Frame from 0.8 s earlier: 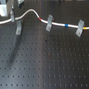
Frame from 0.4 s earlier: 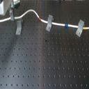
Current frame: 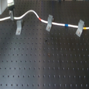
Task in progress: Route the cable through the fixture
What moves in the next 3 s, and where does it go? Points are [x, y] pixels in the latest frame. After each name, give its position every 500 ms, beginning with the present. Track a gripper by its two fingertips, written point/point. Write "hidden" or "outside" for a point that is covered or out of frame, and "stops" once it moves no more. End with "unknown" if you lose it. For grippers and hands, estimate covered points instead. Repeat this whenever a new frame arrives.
robot gripper: [12, 20]/[13, 19] [12, 20]/[13, 19] [12, 17]/[14, 17] [13, 17]/[14, 17] [14, 18]/[15, 18] [14, 19]/[16, 18] [13, 18]/[15, 18]

